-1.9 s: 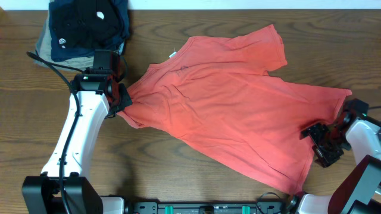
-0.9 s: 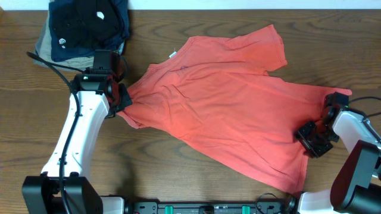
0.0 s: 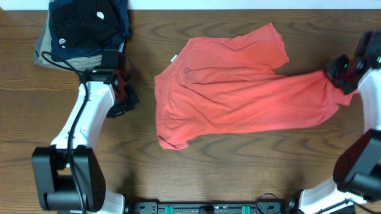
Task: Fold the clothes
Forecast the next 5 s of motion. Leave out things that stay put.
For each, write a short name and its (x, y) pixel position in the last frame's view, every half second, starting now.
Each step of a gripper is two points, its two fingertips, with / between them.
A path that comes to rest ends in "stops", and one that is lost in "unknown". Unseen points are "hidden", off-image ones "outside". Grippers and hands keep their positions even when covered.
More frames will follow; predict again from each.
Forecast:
robot's left gripper: (125, 106)/(127, 105) (132, 113)/(133, 113) (143, 127)/(160, 123) (152, 131)/(171, 127) (154, 134)/(172, 130) (157, 134)/(172, 130) (163, 133)/(170, 131) (164, 132)/(165, 132) (154, 130)/(154, 129) (149, 128)/(150, 128) (149, 128)/(150, 128)
robot's right gripper: (330, 74)/(331, 76) (320, 68)/(342, 88) (318, 74)/(342, 93) (315, 82)/(340, 102) (312, 91)/(337, 110) (311, 93)/(337, 112) (311, 94)/(337, 113) (324, 102)/(350, 122) (335, 109)/(356, 131) (325, 111)/(339, 126) (327, 109)/(339, 122)

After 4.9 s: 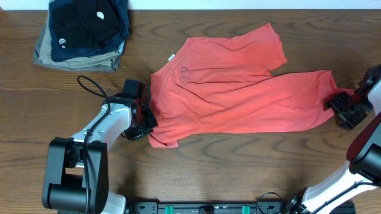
coral red t-shirt: (236, 91) (236, 91) (236, 91) (235, 90) (233, 86) (229, 101) (228, 109) (240, 62) (248, 26) (243, 46) (239, 60)
robot's left gripper: (149, 128)/(150, 128) (149, 128)/(150, 128) (149, 128)/(150, 128) (147, 131)/(148, 131) (134, 116)/(135, 116) (97, 96)/(97, 96) (75, 95)/(76, 95) outside outside (145, 58)/(146, 58) (137, 65)/(138, 65)
robot's right gripper: (327, 110)/(339, 124) (326, 108)/(338, 120) (328, 112)/(336, 120) (330, 117)/(330, 117) (355, 103)/(355, 103) outside outside outside outside (370, 61)/(370, 61) (363, 80)/(363, 80)

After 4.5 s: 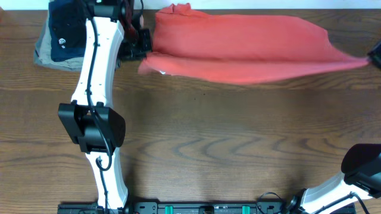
coral red t-shirt: (243, 46) (239, 60) (235, 73) (231, 87) (225, 99) (225, 93) (223, 90) stops
robot's left gripper: (145, 58)/(146, 58) (137, 65)/(138, 65) (131, 98)/(132, 98) (131, 123)/(131, 123) (128, 147)/(129, 147) (133, 123)/(134, 123) (135, 100)/(135, 100) (127, 92)/(128, 91) (127, 100)/(128, 100) (122, 112)/(123, 112) (123, 112)/(124, 111)
robot's right gripper: (370, 61)/(370, 61) (363, 80)/(363, 80) (372, 90)/(372, 90) (368, 109)/(368, 109) (354, 123)/(354, 123) (353, 120)/(353, 120) (349, 119)/(349, 119) (348, 115)/(348, 115) (343, 116)/(343, 116) (344, 125)/(344, 125) (347, 124)/(347, 124)

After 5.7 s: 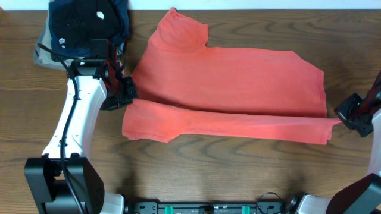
robot's left gripper: (130, 98)/(130, 98) (130, 94)/(130, 93) (124, 89)/(135, 86) (112, 98)/(138, 90) (103, 118)/(125, 105) (113, 129)/(127, 120) (119, 124)/(123, 122) (114, 126)/(126, 119) (119, 129)/(129, 123) (125, 127)/(126, 127) (121, 118)/(122, 117)
robot's right gripper: (344, 119)/(344, 119) (337, 119)/(337, 120) (329, 112)/(342, 128) (314, 115)/(333, 137) (309, 122)/(329, 145) stops

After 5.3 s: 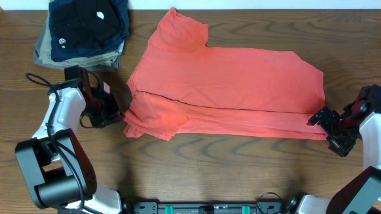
robot's left gripper: (123, 113)/(123, 113) (131, 83)/(132, 82) (150, 61)/(150, 61) (133, 61)/(154, 49) (147, 102)/(167, 89) (164, 102)/(184, 93) (163, 98)/(180, 91) (173, 84)/(173, 83) (174, 62)/(175, 62) (153, 69)/(172, 59) (151, 101)/(170, 89)
robot's right gripper: (308, 124)/(329, 146) (308, 123)/(328, 145) (308, 122)/(328, 145) (306, 125)/(325, 148) (305, 125)/(326, 147) (305, 126)/(325, 148) (305, 126)/(325, 148) (305, 126)/(325, 148) (302, 125)/(323, 147) (301, 118)/(322, 138) (307, 114)/(328, 135)

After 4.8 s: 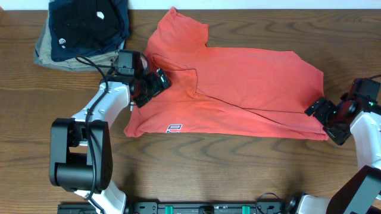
coral red t-shirt: (222, 87) (222, 87) (222, 87) (222, 87) (222, 87) (222, 87) (222, 87) (222, 87) (222, 87) (222, 93) (221, 102)
robot's left gripper: (152, 95)/(171, 82) (143, 109)/(164, 97) (141, 109)/(162, 97) (140, 109)/(162, 97) (140, 109)/(161, 97) (140, 108)/(161, 97) (138, 107)/(160, 96) (154, 92)/(161, 90) (163, 111)/(164, 111) (161, 122)/(161, 122) (152, 148)/(152, 147)
robot's right gripper: (307, 112)/(328, 132) (305, 118)/(325, 137) (311, 120)/(325, 133) (316, 126)/(316, 126) (321, 115)/(321, 115) (326, 91)/(326, 91) (317, 82)/(335, 102) (305, 95)/(309, 98) (294, 118)/(294, 118) (295, 127)/(295, 127) (307, 149)/(307, 149)

